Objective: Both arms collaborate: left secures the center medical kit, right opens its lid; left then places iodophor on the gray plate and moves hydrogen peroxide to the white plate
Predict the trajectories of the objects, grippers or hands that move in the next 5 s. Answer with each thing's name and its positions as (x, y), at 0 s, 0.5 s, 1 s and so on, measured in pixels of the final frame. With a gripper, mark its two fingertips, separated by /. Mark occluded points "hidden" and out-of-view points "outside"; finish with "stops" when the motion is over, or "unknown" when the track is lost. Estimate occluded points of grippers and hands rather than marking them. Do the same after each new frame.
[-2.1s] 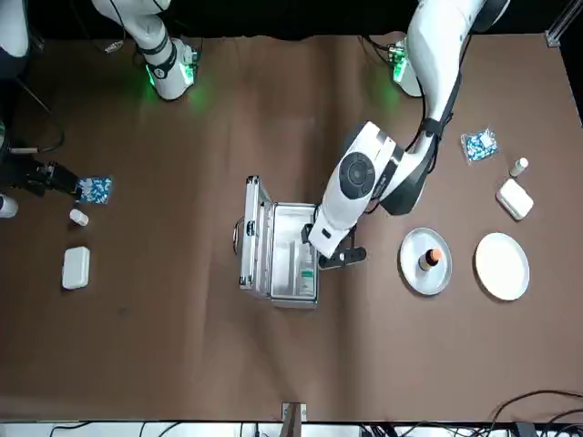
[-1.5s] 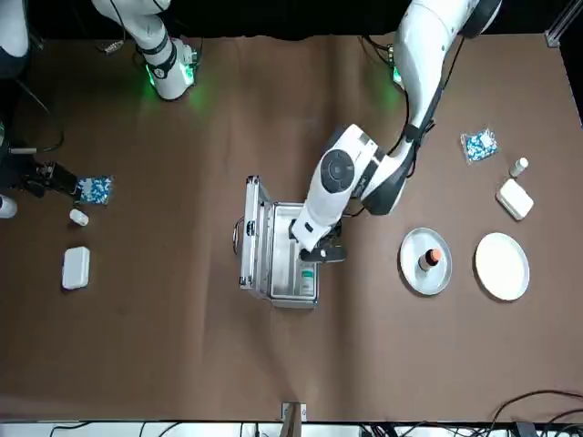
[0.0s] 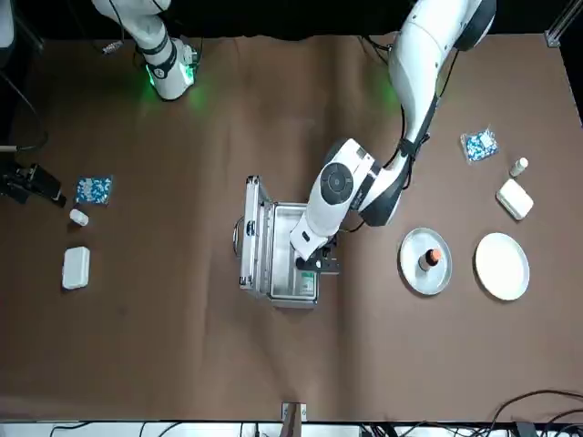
white bottle with green label: (307, 275) (307, 275) (307, 275) (307, 275) (307, 275) (307, 275) (307, 275) (307, 274) (313, 273) (343, 275) (372, 276)
right gripper: (299, 249)/(316, 250) (299, 252)/(315, 255) (299, 253)/(315, 256) (299, 254)/(315, 257) (299, 255)/(314, 258) (302, 256)/(312, 258) (301, 255)/(312, 257) (301, 253)/(312, 256) (307, 251)/(318, 254) (336, 253)/(344, 258) (364, 254)/(369, 261)

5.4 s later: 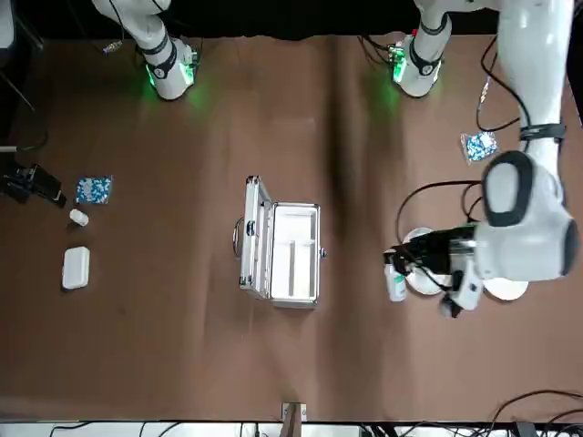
white bottle with green label: (395, 278) (432, 276) (468, 275) (493, 272) (496, 267) (500, 262) (502, 259) (506, 256) (505, 258) (505, 259) (505, 263)
right gripper: (387, 255)/(390, 264) (427, 253)/(430, 264) (467, 250)/(470, 264) (495, 249)/(498, 264) (498, 249)/(501, 264) (501, 249)/(504, 264) (504, 248)/(508, 263) (507, 246)/(511, 261) (507, 249)/(512, 263) stops

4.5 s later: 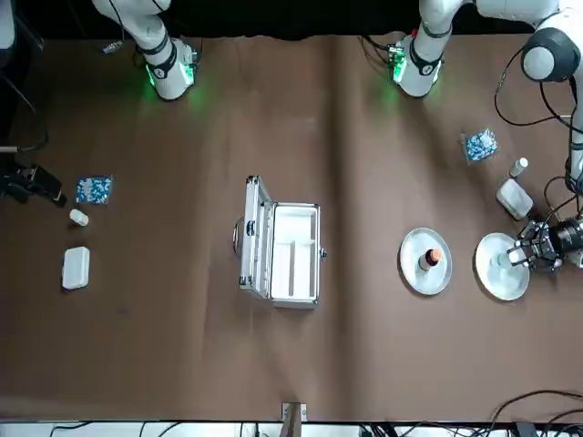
right gripper: (507, 250)/(512, 265) (509, 252)/(515, 269) (515, 246)/(532, 283) (512, 252)/(523, 292) (489, 256)/(488, 297) (468, 255)/(454, 291) (478, 256)/(462, 279) (483, 240)/(467, 259) (485, 218)/(470, 235) (485, 190)/(473, 209) (487, 178)/(478, 197)

